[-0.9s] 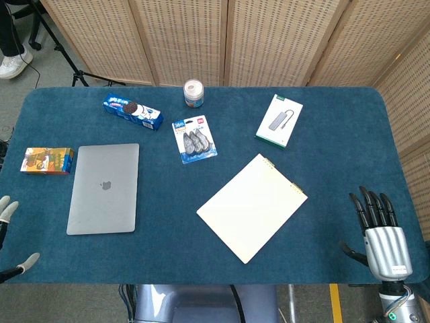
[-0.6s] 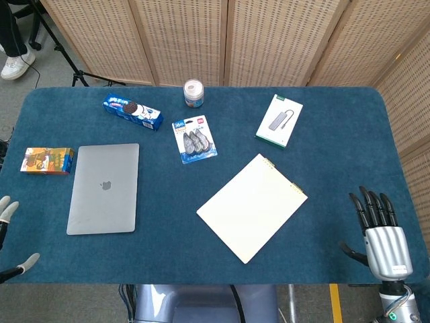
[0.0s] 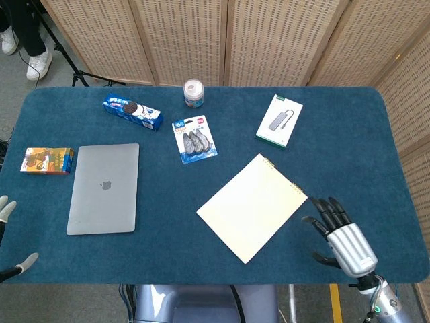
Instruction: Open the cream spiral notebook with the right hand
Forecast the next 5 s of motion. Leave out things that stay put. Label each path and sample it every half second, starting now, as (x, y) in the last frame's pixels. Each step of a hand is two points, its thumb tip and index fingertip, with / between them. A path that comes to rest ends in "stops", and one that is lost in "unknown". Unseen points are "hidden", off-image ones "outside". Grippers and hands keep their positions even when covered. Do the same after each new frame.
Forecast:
cream spiral notebook: (252, 208) (252, 208) (252, 208) (252, 208) (251, 205) (252, 198) (252, 191) (252, 190) (251, 192) (245, 202) (235, 219)
right robot hand: (313, 254)/(302, 219) (284, 266)/(265, 241) (259, 260)/(246, 244) (252, 257)/(239, 241) (247, 253)/(233, 236) (242, 240)/(231, 224) (238, 230)/(228, 214) (239, 227)/(227, 206) (237, 226)/(230, 213) (230, 236)/(225, 225) (224, 255)/(218, 247)

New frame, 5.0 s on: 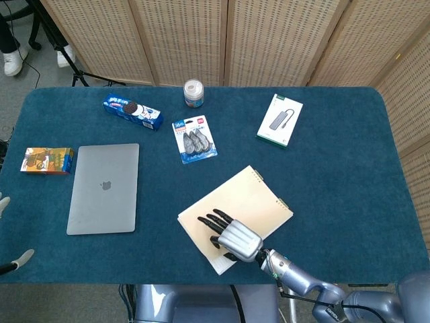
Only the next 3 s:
cream spiral notebook: (235, 219) (227, 236) (227, 236) (234, 222) (247, 204) stops
right robot hand: (224, 255)/(218, 247) (222, 276)/(213, 269) (216, 243)/(210, 231) (251, 188)/(257, 170) (303, 151)/(316, 137) (312, 150)/(336, 112) (314, 185)/(326, 137)

